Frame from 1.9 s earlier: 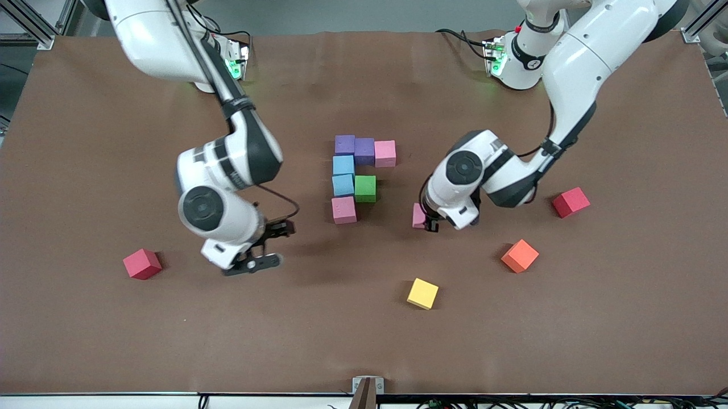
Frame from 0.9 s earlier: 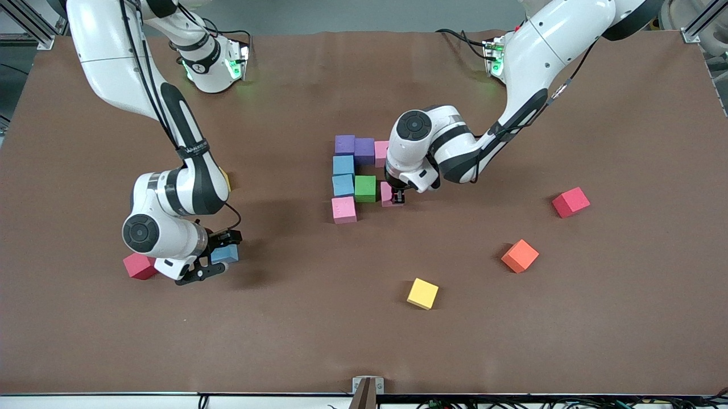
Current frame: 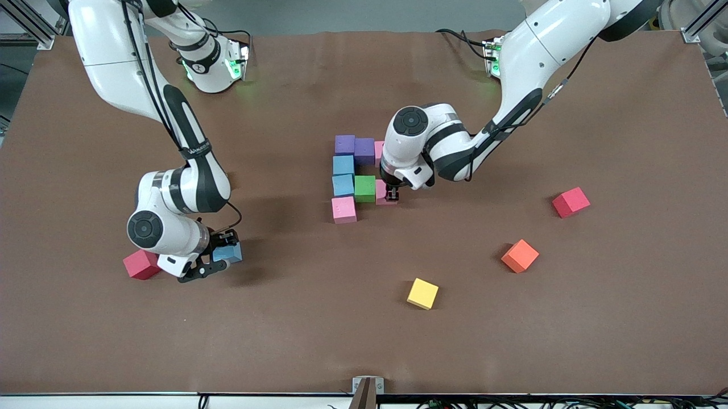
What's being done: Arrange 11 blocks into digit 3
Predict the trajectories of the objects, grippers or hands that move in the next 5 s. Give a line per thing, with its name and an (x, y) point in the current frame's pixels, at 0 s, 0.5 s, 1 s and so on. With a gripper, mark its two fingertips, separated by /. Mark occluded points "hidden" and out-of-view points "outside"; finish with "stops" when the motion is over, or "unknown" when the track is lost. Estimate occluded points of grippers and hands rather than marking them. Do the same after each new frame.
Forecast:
blue block: (227, 251) (248, 250) (282, 249) (318, 246) (334, 241) (341, 235) (345, 230) stops
yellow block: (422, 293) (422, 293) (422, 293) (422, 293) (422, 293) (422, 293) (422, 293) (422, 293) (422, 293) (417, 285) (410, 272)
robot's left gripper: (388, 198)/(388, 184) (386, 196)/(386, 182) (387, 203)/(386, 177) (394, 203)/(393, 175) (425, 233)/(425, 199) (443, 276)/(447, 243) (423, 295)/(428, 263) (423, 307)/(431, 276) (419, 309)/(428, 280) (421, 309)/(427, 286) (420, 298)/(424, 279)
robot's right gripper: (213, 249)/(232, 243) (225, 248)/(243, 241) (273, 243)/(292, 239) (311, 241)/(330, 240) (327, 235)/(344, 233) (334, 230)/(351, 228) (337, 227)/(355, 224) (334, 225)/(352, 222) (333, 225)/(352, 221) (323, 225)/(353, 220) (289, 215)/(324, 211)

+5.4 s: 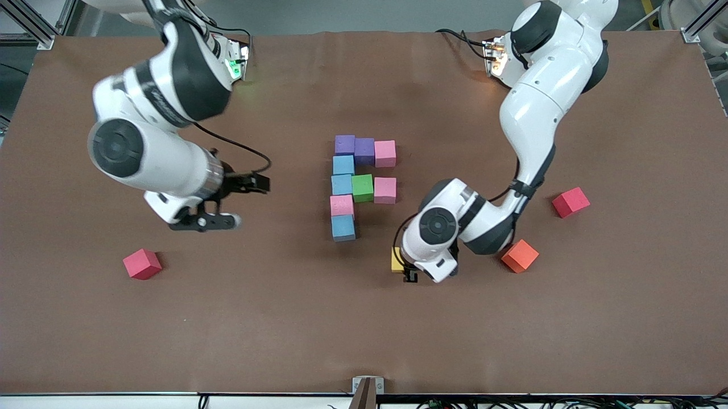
yellow block: (403, 260) (381, 235) (373, 228) (370, 228) stops
robot's left gripper: (405, 271)/(405, 251) (384, 245)/(383, 227) (375, 238)/(374, 221) (371, 238)/(369, 221) (370, 238)/(369, 221) (367, 235)/(366, 218) (366, 234)/(365, 218) (366, 236)/(366, 219) (367, 237)/(367, 220) (367, 237)/(367, 219) (367, 244)/(367, 217)
robot's right gripper: (224, 189)/(262, 188) (151, 155)/(188, 156) (103, 151)/(141, 152) (85, 153)/(124, 155) (54, 154)/(95, 157) (24, 152)/(69, 155) outside/(40, 151) outside/(45, 151) stops

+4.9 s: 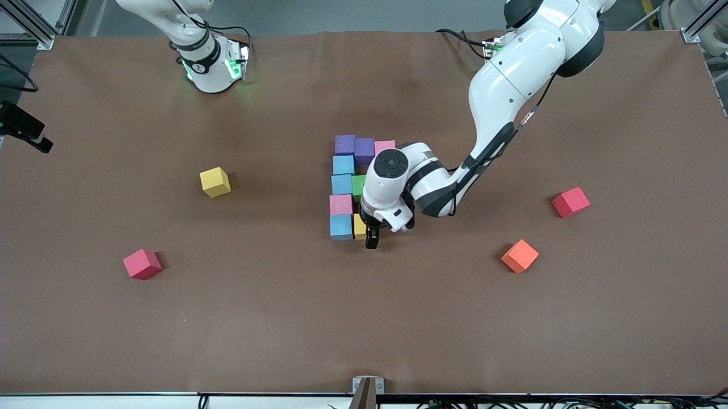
orange block: (520, 256) (520, 256) (520, 256) (520, 256) (520, 256) (520, 256) (519, 256) (518, 256) (511, 256) (463, 249) (411, 238)
robot's left gripper: (369, 244)/(369, 217) (360, 235)/(361, 207) (398, 248)/(407, 218) (469, 262)/(487, 235) (511, 276)/(530, 251) (513, 274)/(532, 251) (514, 270)/(535, 249) (513, 267)/(533, 246) (513, 266)/(526, 251) (447, 257)/(452, 238) (410, 247)/(410, 228)

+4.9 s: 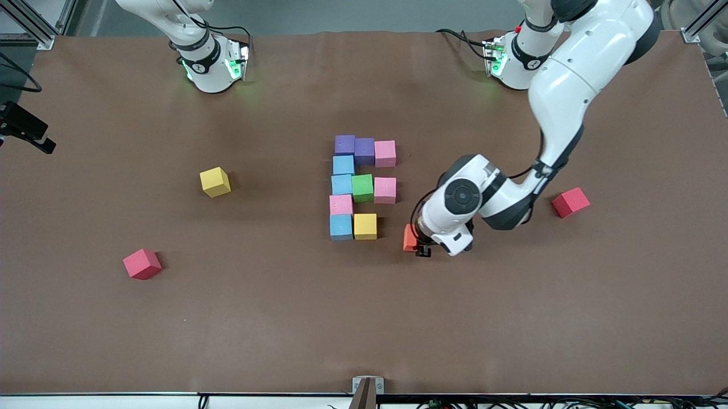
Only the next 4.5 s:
orange block: (416, 239) (397, 235) (392, 231) (387, 229) stops
robot's left gripper: (416, 248)/(417, 229) (398, 243)/(397, 224) (394, 240)/(392, 221) (387, 238)/(386, 219) (387, 239)/(385, 218) (385, 248)/(384, 218) (408, 235)/(423, 205) (478, 209)/(512, 184) (542, 182)/(588, 166) (592, 144)/(644, 137)

